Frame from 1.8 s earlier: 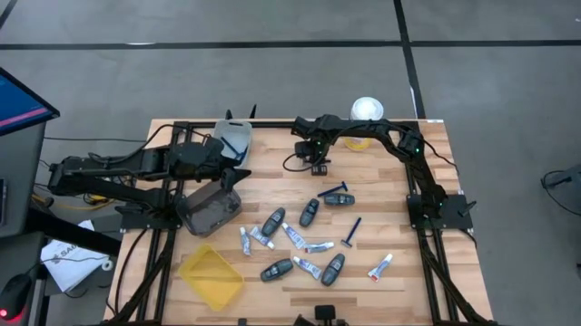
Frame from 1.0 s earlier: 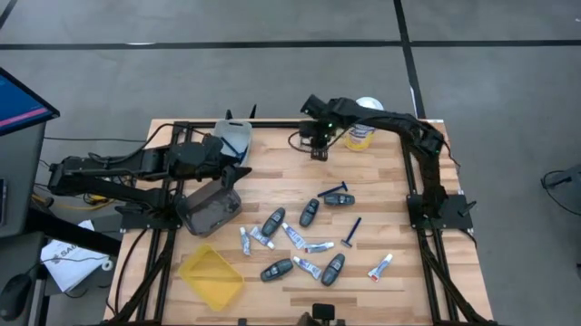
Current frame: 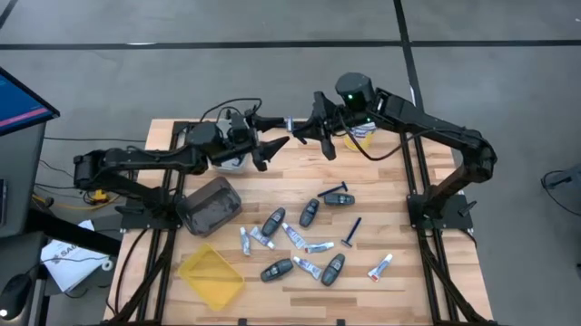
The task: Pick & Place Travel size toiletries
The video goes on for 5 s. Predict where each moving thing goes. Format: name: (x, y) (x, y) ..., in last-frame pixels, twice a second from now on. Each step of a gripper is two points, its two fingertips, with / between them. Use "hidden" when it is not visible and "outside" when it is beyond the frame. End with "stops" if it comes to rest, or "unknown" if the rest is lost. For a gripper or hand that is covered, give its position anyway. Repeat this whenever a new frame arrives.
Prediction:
blue disposable razor: (296, 132) (294, 133) (292, 134) (292, 136) (292, 137) (292, 138) (292, 139) hidden (232, 153) stops
robot's left gripper: (285, 120)/(289, 138) (286, 124)/(289, 142) (293, 127)/(295, 145) (292, 128)/(294, 143) (292, 133)/(293, 138) (293, 135)/(293, 137) (290, 134)/(290, 136) (244, 122)/(245, 123) (236, 137)/(237, 138) (236, 146)/(239, 147) (232, 132)/(245, 137)
robot's right gripper: (294, 134)/(294, 133) (291, 136)/(291, 135) (291, 139)/(290, 137) (290, 139)/(290, 138) (290, 139)/(290, 138) (291, 140)/(290, 137) (305, 135)/(304, 119) (343, 122)/(343, 108) (340, 128)/(340, 117) (341, 130)/(341, 120) (352, 165)/(351, 150)

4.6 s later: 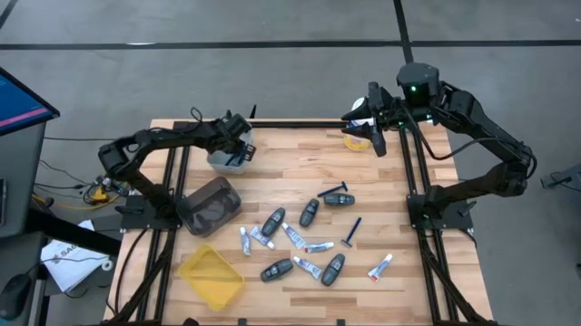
blue disposable razor: (351, 233) (351, 233) (351, 233) (351, 232) (347, 228) (344, 224) (317, 177) (317, 147) (316, 147) (313, 149) (310, 152)
robot's left gripper: (236, 145)/(240, 147) (229, 127)/(243, 133) (225, 125)/(237, 132) (228, 127)/(239, 134) (228, 127)/(239, 134) (228, 127)/(239, 134) (242, 122)/(250, 133) (277, 131)/(279, 147) (302, 143)/(301, 159) (314, 145)/(312, 161) (314, 148)/(313, 161)
robot's right gripper: (342, 130)/(342, 120) (351, 181)/(348, 168) (359, 224)/(352, 215) (360, 230)/(351, 222) (356, 222)/(353, 219) (351, 220)/(351, 219) (323, 180)/(323, 180) (317, 153)/(317, 153) (317, 155)/(317, 154) (314, 158)/(314, 157) (311, 161)/(311, 161)

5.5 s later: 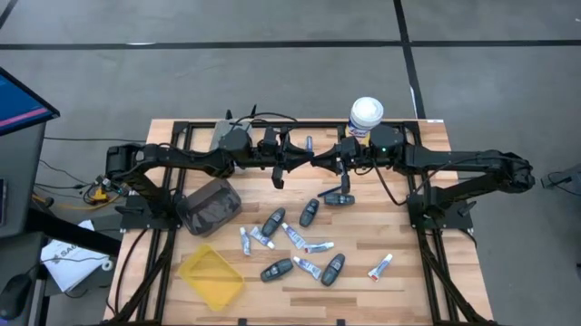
blue disposable razor: (310, 149) (301, 143) (286, 132) (269, 127) (257, 137) (243, 143) stops
robot's left gripper: (314, 154)/(313, 155) (312, 153)/(311, 154) (279, 132)/(279, 133) (270, 132)/(271, 133) (251, 135)/(252, 135) (234, 142)/(237, 143) (231, 142)/(242, 145) (227, 131)/(236, 134) stops
robot's right gripper: (310, 162)/(310, 161) (314, 160)/(314, 152) (362, 146)/(362, 137) (391, 164)/(391, 164) (379, 173)/(379, 173) (379, 172)/(379, 172) (373, 162)/(373, 162) (345, 168)/(347, 162) (339, 183)/(337, 173) (339, 188)/(337, 180) (338, 187)/(335, 179)

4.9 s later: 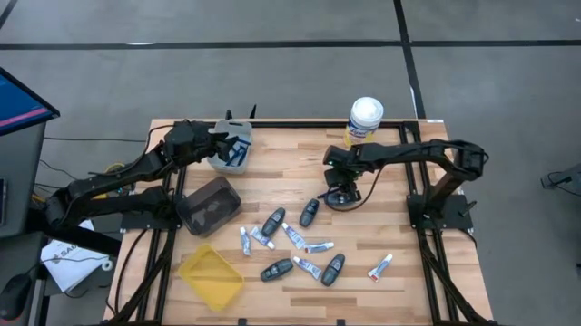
blue disposable razor: (334, 189) (334, 190) (334, 190) (333, 187) (324, 168) (302, 150) (287, 152) (282, 155) (280, 153) (279, 151) (260, 146)
robot's left gripper: (229, 133)/(238, 137) (230, 134)/(239, 138) (231, 135)/(240, 140) (234, 138)/(242, 143) (238, 136)/(244, 141) (259, 129)/(260, 140) (279, 141)/(279, 155) (279, 147)/(279, 156) (279, 151)/(279, 153) (279, 148)/(279, 149) (252, 125)/(252, 126)
robot's right gripper: (338, 187)/(335, 180) (341, 192)/(339, 185) (339, 192)/(337, 187) (339, 192)/(339, 191) (333, 170)/(333, 169) (304, 148)/(304, 147) (286, 159)/(286, 157) (284, 160)/(284, 158) (283, 161)/(283, 158) (313, 147)/(313, 131) (387, 147)/(387, 140)

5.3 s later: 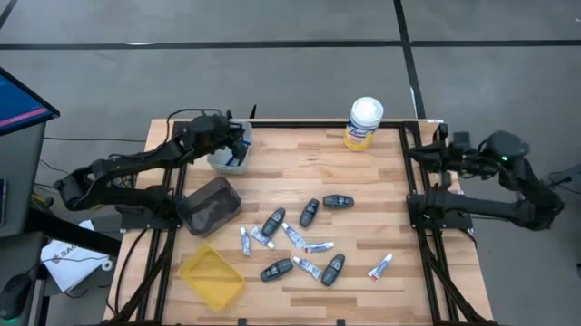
blue disposable razor: (242, 142) hidden hidden hidden (230, 145) stops
robot's left gripper: (243, 129)/(244, 130) (241, 143)/(242, 144) (236, 141)/(243, 145) (233, 132)/(245, 140) (256, 170)/(264, 180) (271, 188)/(278, 198) (277, 202)/(283, 211) (278, 199)/(286, 212) (271, 202)/(281, 216) (270, 211)/(280, 226) (267, 213)/(277, 229)
robot's right gripper: (404, 151)/(404, 150) (412, 151)/(412, 151) (411, 150)/(411, 149) (410, 151)/(411, 148) (401, 160)/(402, 155) (386, 173)/(386, 169) (386, 180)/(385, 176) stops

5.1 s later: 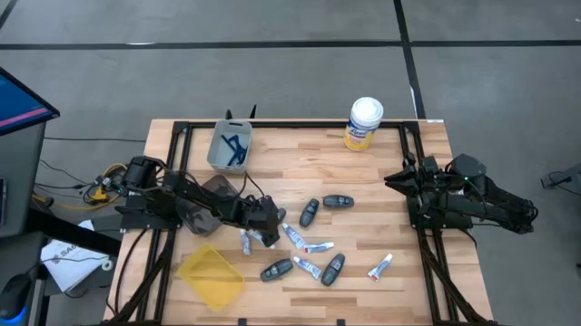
dark gray deodorant: (273, 222) (274, 218) (279, 209) (236, 202) hidden hidden hidden hidden (221, 214) stops
robot's left gripper: (267, 213)/(277, 229) (269, 217)/(276, 225) (274, 207)/(281, 216) (223, 196)/(233, 204) (209, 202)/(219, 209) (217, 203)/(225, 211) (220, 203)/(228, 212) (221, 202)/(232, 212) (252, 183)/(261, 193) (256, 178)/(260, 187) (248, 170)/(251, 181)
robot's right gripper: (384, 183)/(383, 179) (384, 183)/(383, 179) (384, 183)/(383, 179) (384, 183)/(383, 179) (384, 183)/(383, 179) (384, 182)/(383, 179) (384, 182)/(383, 179) (384, 182)/(383, 179) (384, 182)/(383, 178) (376, 176)/(376, 173) (353, 184)/(355, 178)

